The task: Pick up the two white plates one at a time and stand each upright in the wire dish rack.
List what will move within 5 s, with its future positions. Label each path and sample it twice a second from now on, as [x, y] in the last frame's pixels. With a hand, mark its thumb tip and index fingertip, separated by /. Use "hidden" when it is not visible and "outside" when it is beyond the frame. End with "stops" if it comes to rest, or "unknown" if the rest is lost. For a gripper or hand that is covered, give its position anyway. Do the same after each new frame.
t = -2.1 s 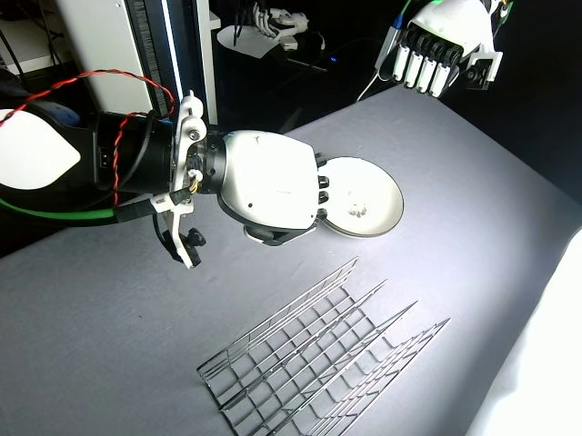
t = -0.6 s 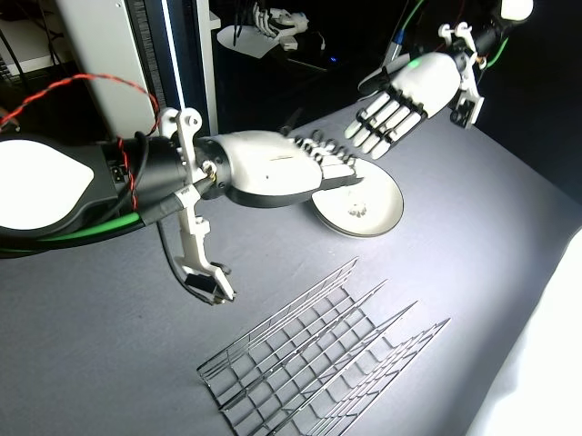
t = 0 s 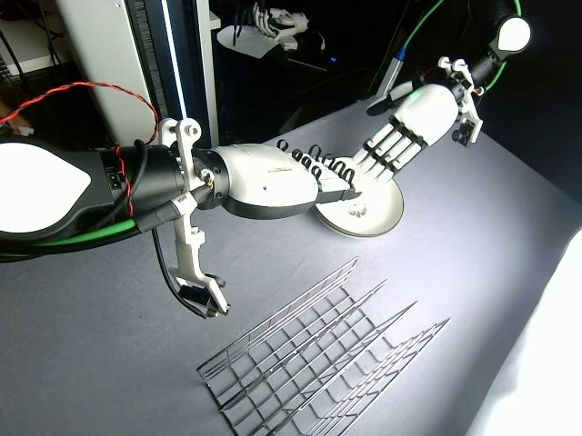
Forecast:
white plate: [357, 197] [357, 197] [357, 197] [357, 197] [356, 197] [348, 200] [334, 210] [326, 216] [336, 209] [344, 205] [344, 205]
left robot hand: [284, 195]/[355, 176] [284, 191]/[360, 169] [283, 193]/[361, 170] [282, 196]/[361, 172] [281, 197]/[361, 172] [276, 198]/[348, 175] [272, 210]/[330, 187] [279, 217]/[331, 193] [295, 215]/[346, 186] [305, 213]/[356, 182] [299, 218]/[346, 191]
right robot hand: [368, 113]/[351, 165] [375, 124]/[358, 175] [373, 126]/[358, 178] [372, 128]/[357, 180] [367, 131]/[353, 182] [350, 138]/[337, 188] [340, 146]/[323, 196] [336, 149]/[320, 201] [343, 148]/[332, 198] [347, 149]/[337, 201] [347, 148]/[337, 201]

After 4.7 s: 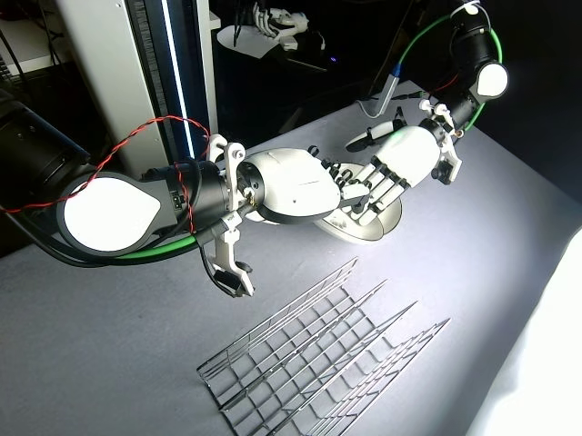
white plate: [344, 205] [344, 205] [344, 205] [344, 206] [344, 205] [344, 203] [346, 197] [350, 190] [356, 181] [372, 187] [385, 209]
left robot hand: [305, 213]/[356, 182] [296, 222]/[339, 198] [303, 221]/[339, 197] [318, 217]/[344, 196] [326, 210]/[348, 193] [330, 203]/[351, 190] [334, 192]/[358, 179] [338, 180]/[366, 167] [344, 168]/[375, 157] [359, 165]/[395, 162] [374, 184]/[415, 187]
right robot hand: [347, 149]/[337, 201] [346, 148]/[337, 201] [346, 148]/[337, 201] [346, 148]/[337, 201] [346, 148]/[338, 201] [346, 148]/[338, 201] [363, 127]/[365, 180] [386, 100]/[398, 154] [403, 82]/[423, 137] [407, 80]/[431, 134] [407, 79]/[429, 132]

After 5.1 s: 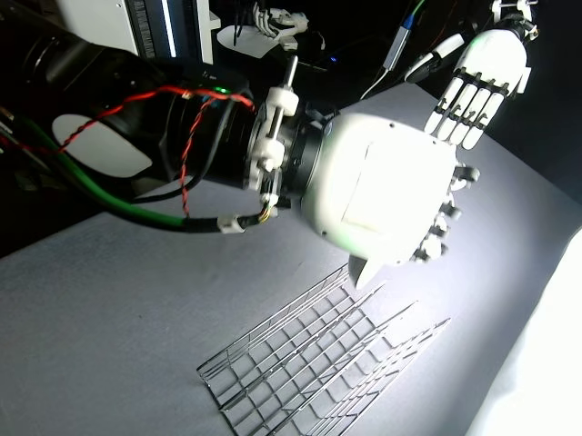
white plate: [387, 213] [400, 240] [412, 266] [392, 303] [330, 353] [296, 378] [300, 369] [313, 353] [326, 338] [339, 338] [351, 349]
wire dish rack: [320, 361] [324, 365] [328, 370] [331, 373] [331, 373] [328, 370] [326, 361] [333, 352] [339, 342] [350, 342] [364, 348]
left robot hand: [377, 189]/[418, 193] [389, 215]/[430, 225] [400, 241]/[441, 258] [389, 267]/[423, 297] [339, 304]/[363, 345] [300, 332]/[322, 367] [297, 323]/[320, 352] [308, 307]/[335, 336] [319, 292]/[350, 320] [330, 270]/[395, 317] [342, 244]/[459, 322]
right robot hand: [406, 79]/[427, 132] [395, 88]/[410, 141] [383, 96]/[393, 151] [372, 106]/[378, 161] [364, 115]/[369, 169] [360, 122]/[364, 176] [361, 127]/[367, 181] [363, 129]/[371, 183] [366, 131]/[375, 185] stops

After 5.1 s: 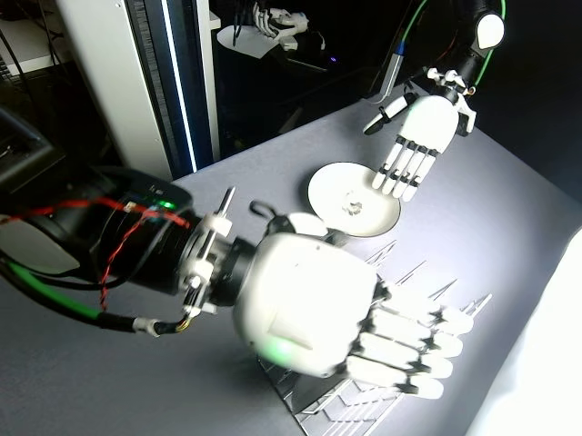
white plate: [355, 200] [356, 200] [367, 193] [367, 193] [369, 193] [370, 193] [368, 191] [364, 190] [350, 197] [356, 185] [371, 179]
left robot hand: [344, 239]/[472, 323] [366, 211]/[495, 243] [318, 193]/[416, 165] [272, 209]/[369, 170] [309, 219]/[375, 178] [323, 216]/[377, 181] [339, 205]/[377, 181] [348, 197]/[375, 180] [335, 199]/[366, 181] [341, 179]/[374, 166] [356, 166]/[392, 160]
right robot hand: [365, 132]/[375, 186] [361, 132]/[372, 186] [358, 132]/[370, 185] [358, 132]/[370, 185] [357, 132]/[370, 185] [357, 132]/[370, 185] [357, 132]/[371, 185] [360, 130]/[374, 183] [371, 124]/[387, 178] [380, 114]/[400, 168] [387, 104]/[410, 156]

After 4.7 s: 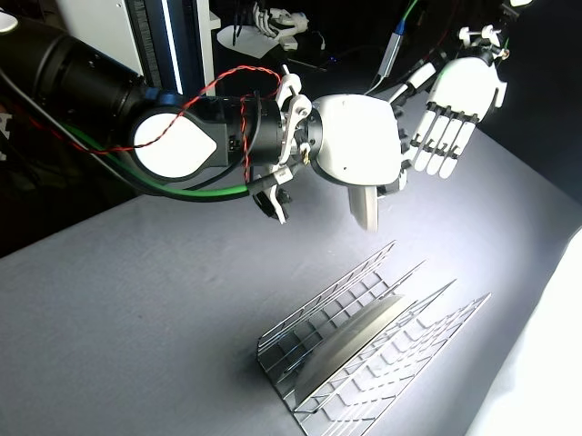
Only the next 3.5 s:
white plate: [363, 175] [376, 182] [389, 189] [385, 222] [377, 256] [365, 269] [350, 272] [347, 278]
left robot hand: [348, 165]/[382, 156] [361, 167]/[399, 162] [374, 168]/[415, 168] [373, 197]/[414, 202] [366, 229]/[403, 239] [354, 241]/[388, 252] [341, 243]/[375, 254] [344, 218]/[447, 234]
right robot hand: [384, 109]/[406, 163] [389, 101]/[413, 152] [395, 93]/[421, 141] [397, 90]/[420, 142] [396, 90]/[417, 144] [395, 91]/[416, 146] stops

